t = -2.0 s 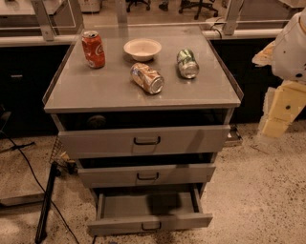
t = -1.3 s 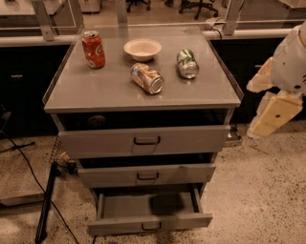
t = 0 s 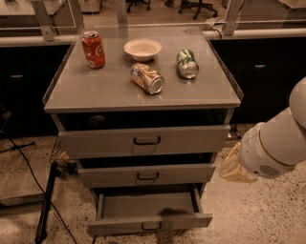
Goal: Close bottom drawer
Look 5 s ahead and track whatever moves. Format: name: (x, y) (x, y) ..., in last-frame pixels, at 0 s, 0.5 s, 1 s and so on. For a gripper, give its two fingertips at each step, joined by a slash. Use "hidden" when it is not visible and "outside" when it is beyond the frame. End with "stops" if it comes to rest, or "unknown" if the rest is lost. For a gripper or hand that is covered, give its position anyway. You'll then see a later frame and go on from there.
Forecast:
robot gripper with yellow fingers: (220, 172)/(221, 176) (215, 187)/(216, 191) (210, 202)/(211, 205) (204, 212)/(205, 216) (199, 224)/(200, 228) (193, 235)/(194, 239) outside outside outside (175, 239)/(176, 242) (171, 234)/(172, 238)

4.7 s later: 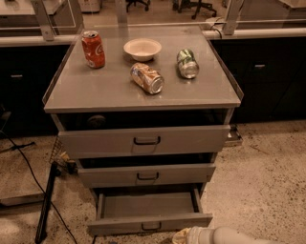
grey drawer with black handle: (150, 212) (150, 212) (150, 212) (150, 212) (150, 212) (150, 210) (149, 206) (149, 198) stops
robot gripper with yellow fingers: (173, 237)/(174, 241) (171, 234)/(171, 238) (169, 234)/(169, 237) (167, 232)/(167, 235) (166, 229)/(166, 232) (167, 225)/(166, 228) (168, 218)/(166, 221) (170, 206)/(168, 209) (169, 205)/(167, 208) (169, 203)/(167, 206) (168, 201)/(166, 203)

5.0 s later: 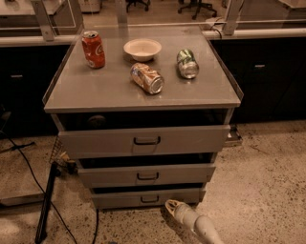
robot gripper with yellow fingers: (168, 201)/(166, 203) (169, 203)/(168, 206) (171, 210)/(170, 213) (172, 214)/(172, 217) (173, 214)/(173, 218) (175, 215)/(175, 218) (176, 216)/(177, 219) (178, 215)/(179, 218) (179, 210)/(182, 222) (180, 203)/(185, 229) (181, 196)/(188, 235)

